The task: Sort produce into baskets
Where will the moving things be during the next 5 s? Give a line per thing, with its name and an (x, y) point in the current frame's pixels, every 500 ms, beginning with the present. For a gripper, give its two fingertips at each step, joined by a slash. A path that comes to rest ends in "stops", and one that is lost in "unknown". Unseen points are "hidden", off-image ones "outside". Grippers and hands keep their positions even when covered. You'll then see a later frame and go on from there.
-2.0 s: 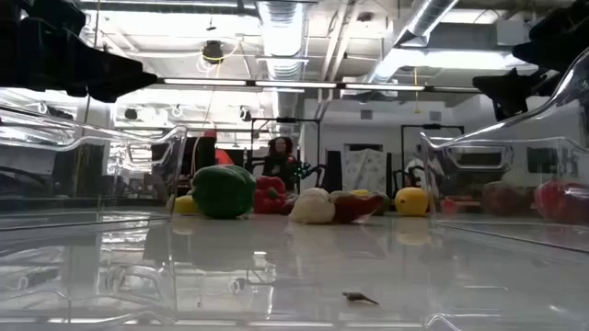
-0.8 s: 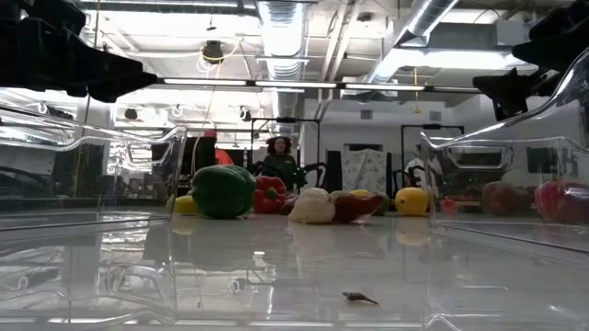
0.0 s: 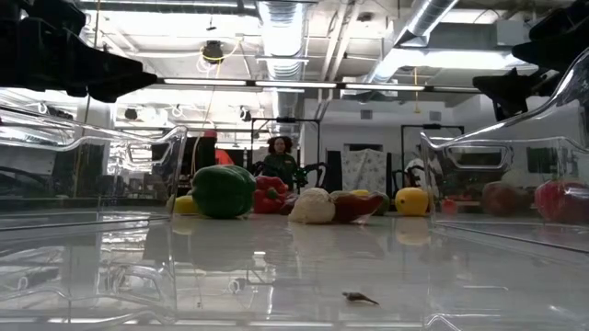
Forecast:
robot's left gripper: (155, 80)/(142, 71) (155, 80)/(142, 71) (154, 86)/(140, 60) (149, 73)/(125, 36) outside outside (174, 43)/(168, 8) (229, 83)/(245, 66) (259, 149)/(274, 149) (261, 162)/(276, 167) (261, 181)/(277, 183)
robot's right gripper: (511, 62)/(472, 93) (511, 62)/(472, 93) (511, 58)/(472, 90) (508, 54)/(474, 97) (507, 55)/(473, 97) (469, 58)/(456, 93) (473, 49)/(455, 87) (474, 52)/(456, 87) (476, 56)/(455, 87) (480, 74)/(459, 101) (477, 58)/(455, 85)

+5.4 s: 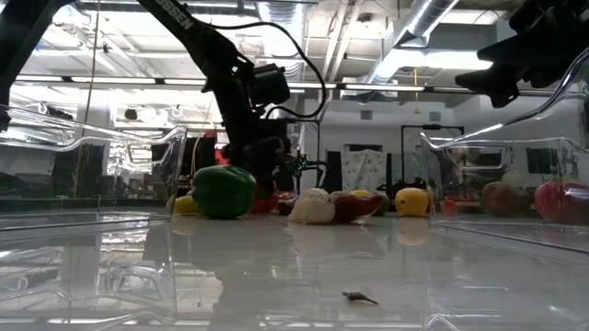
red bell pepper: (261, 195) (264, 169) (256, 176) (328, 189) (459, 192) (563, 195) (563, 195) (563, 195) (563, 193) (479, 130) (279, 53)
robot's left gripper: (254, 189)/(266, 194) (252, 179)/(258, 180) (247, 77)/(249, 67) (241, 27)/(245, 14) (230, 131)/(212, 101) (371, 32)/outside (500, 37)/outside (537, 142)/outside (529, 173)/outside (521, 130)/outside (221, 24)/(223, 18)
robot's right gripper: (477, 59)/(455, 85) (475, 48)/(453, 75) (475, 50)/(453, 77) (461, 70)/(447, 95) (456, 80)/(446, 107) (461, 95)/(451, 121) (461, 97)/(452, 122) (461, 101)/(453, 125) (462, 102)/(453, 126) stops

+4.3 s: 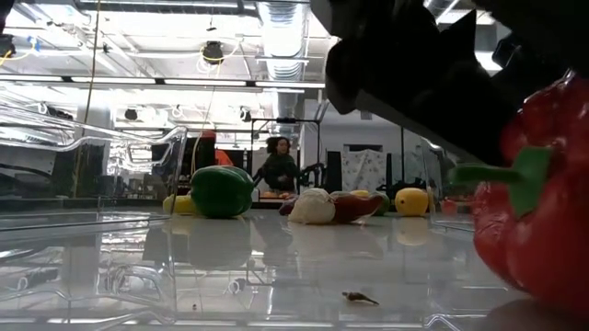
red bell pepper: (563, 191) (352, 39) (169, 74) (81, 113) (82, 141) (83, 157) (72, 169) (61, 180) (56, 185) stops
robot's left gripper: (546, 176)/outside (323, 34)/(339, 12) (134, 55)/(133, 60) (73, 105)/(77, 112) (90, 133)/(94, 141) (105, 130)/(105, 139) (87, 123)/(84, 132) (137, 93)/(145, 95) (213, 116)/(229, 115) (229, 160)/(236, 169) (230, 184)/(221, 199)
robot's right gripper: (462, 102)/(453, 126) (462, 104)/(454, 128) (463, 105)/(455, 129) (464, 107)/(456, 132) (470, 102)/(458, 128) (470, 103)/(458, 129) (470, 104)/(458, 129) (470, 104)/(458, 129) (471, 105)/(458, 130) (472, 109)/(460, 133) (472, 110)/(460, 134)

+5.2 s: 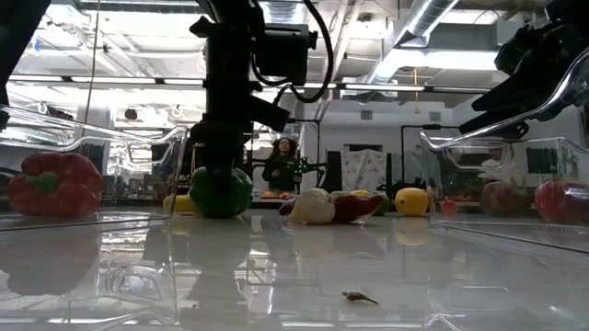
red bell pepper: (56, 185) (56, 185) (56, 185) (43, 184) (24, 184) stops
green bell pepper: (221, 191) (237, 102) (147, 43) (107, 133) (105, 183) stops
yellow corn cob: (204, 202) (204, 202) (204, 202) (204, 202) (204, 202) (204, 202) (204, 202) (204, 202) (196, 173) (177, 99) (108, 132)
robot's left gripper: (229, 180)/(222, 193) (238, 95)/(241, 94) (153, 46)/(157, 37) (133, 75)/(139, 76) (211, 114)/(224, 118) (216, 173)/(231, 176) (211, 188)/(224, 194) (213, 210)/(218, 213) (223, 188)/(226, 190) (231, 86)/(232, 77) (141, 102)/(147, 88)

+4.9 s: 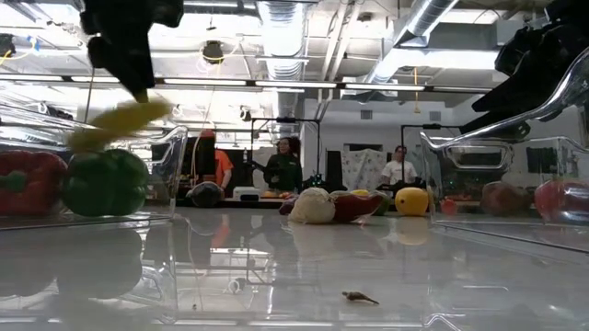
yellow corn cob: (120, 124) (61, 163) stops
dark eggplant: (205, 194) (205, 194) (205, 194) (205, 194) (205, 194) (205, 194) (207, 194) (229, 161) (177, 80) (102, 89) (94, 116)
robot's left gripper: (148, 101)/(152, 90) (174, 128)/(192, 128) (198, 144)/(221, 147) (209, 159)/(234, 168) (203, 172)/(228, 182) (196, 184)/(219, 195) (202, 189)/(215, 194) (226, 155)/(236, 156) (175, 87)/(178, 67) (104, 93)/(111, 73) (151, 94)/(164, 71)
robot's right gripper: (473, 111)/(461, 136) (469, 101)/(457, 127) (471, 106)/(459, 131) (474, 106)/(461, 131) (477, 104)/(462, 130) (477, 104)/(463, 130) (477, 104)/(463, 130) (478, 104)/(463, 131) (482, 105)/(467, 132) (480, 102)/(466, 130) (479, 100)/(465, 128)

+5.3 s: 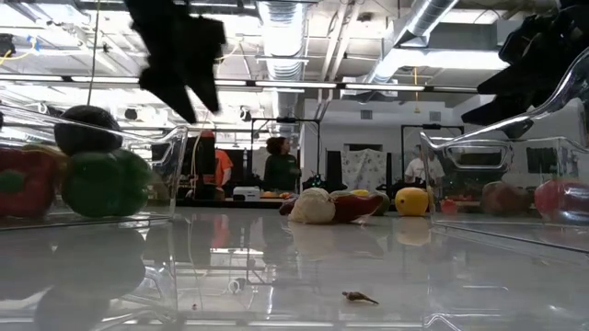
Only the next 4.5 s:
red bell pepper: (16, 184) (16, 184) (16, 184) (16, 184) (16, 184) (16, 184) (15, 184) (9, 184) (3, 184) (1, 184)
yellow corn cob: (61, 168) (61, 168) (61, 168) (61, 168) (61, 168) (61, 168) (62, 171) (68, 182) (73, 194) (75, 199)
dark eggplant: (88, 131) (114, 142) (114, 142) (114, 142) (114, 142) (114, 142) (112, 143) (101, 153) (90, 162) (86, 165)
purple sweet potato: (312, 205) (312, 205) (309, 205) (297, 194) (243, 141) (190, 87) (137, 56) (88, 115) (38, 175) (18, 199)
robot's left gripper: (197, 123)/(216, 115) (265, 156)/(290, 156) (284, 189)/(311, 190) (287, 200)/(301, 202) (286, 196)/(292, 197) (259, 115)/(263, 111) (119, 37)/(119, 28) (88, 61)/(92, 49) (236, 99)/(246, 91) (307, 156)/(318, 165)

